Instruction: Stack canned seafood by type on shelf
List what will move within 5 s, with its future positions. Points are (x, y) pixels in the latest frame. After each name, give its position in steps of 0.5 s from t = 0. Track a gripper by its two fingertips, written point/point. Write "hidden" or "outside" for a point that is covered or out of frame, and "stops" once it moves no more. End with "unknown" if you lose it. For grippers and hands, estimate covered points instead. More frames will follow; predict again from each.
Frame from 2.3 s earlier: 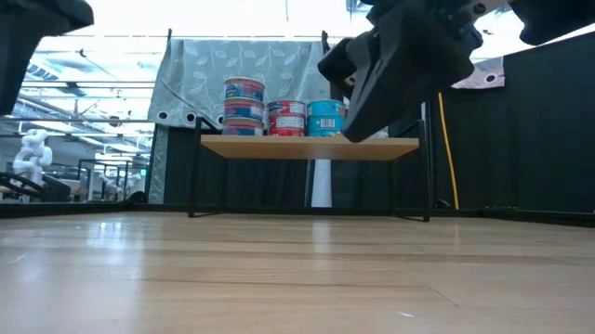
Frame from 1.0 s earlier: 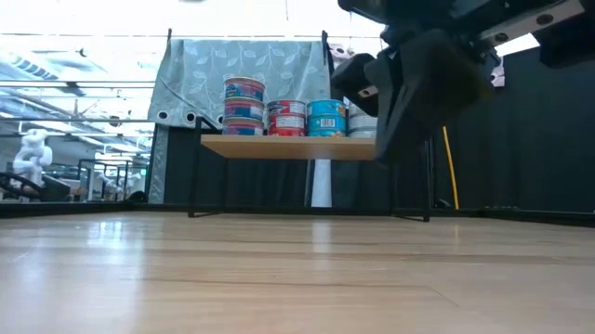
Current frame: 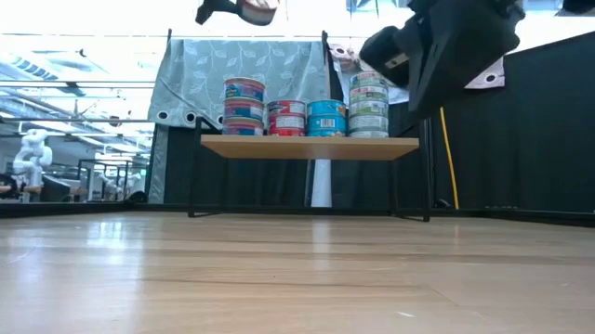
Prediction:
pink and blue seafood can: (258, 8) (250, 41) (249, 59) (249, 63) (245, 70) stops
robot's left gripper: (250, 11)/outside (240, 52)/(248, 37) (242, 66)/(249, 51) (240, 71)/(248, 56) (229, 83)/(242, 67) (208, 19)/outside outside (204, 6)/(204, 6) (189, 52)/(189, 52) (173, 69)/(173, 69) (161, 73)/(161, 73)
robot's right gripper: (417, 118)/(417, 118) (450, 89)/(450, 89) (455, 85)/(455, 85) (457, 87)/(457, 87) (457, 87)/(457, 87) (427, 47)/(427, 47) outside (460, 61)/(460, 61) (455, 90)/(455, 90) (458, 109)/(458, 109) (477, 121)/(477, 121)

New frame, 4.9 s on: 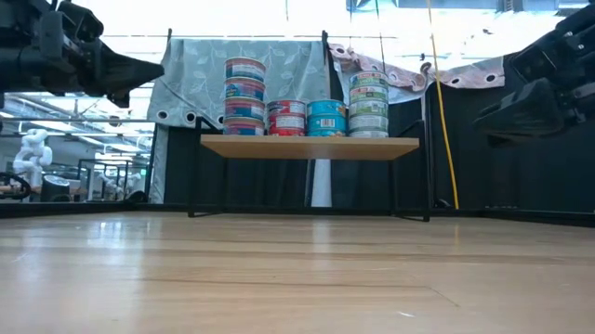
robot's left gripper: (165, 71)/(164, 71) (157, 78)/(157, 77) (155, 79)/(155, 79) (157, 82)/(157, 82) (156, 84)/(156, 83) (157, 84)/(156, 84) (154, 83)/(154, 83) stops
robot's right gripper: (475, 125)/(475, 125) (480, 94)/(480, 94) (483, 76)/(483, 76) (487, 75)/(487, 75) (487, 79)/(487, 79) (476, 84)/(476, 84) (477, 89)/(477, 89) (481, 76)/(481, 76) stops

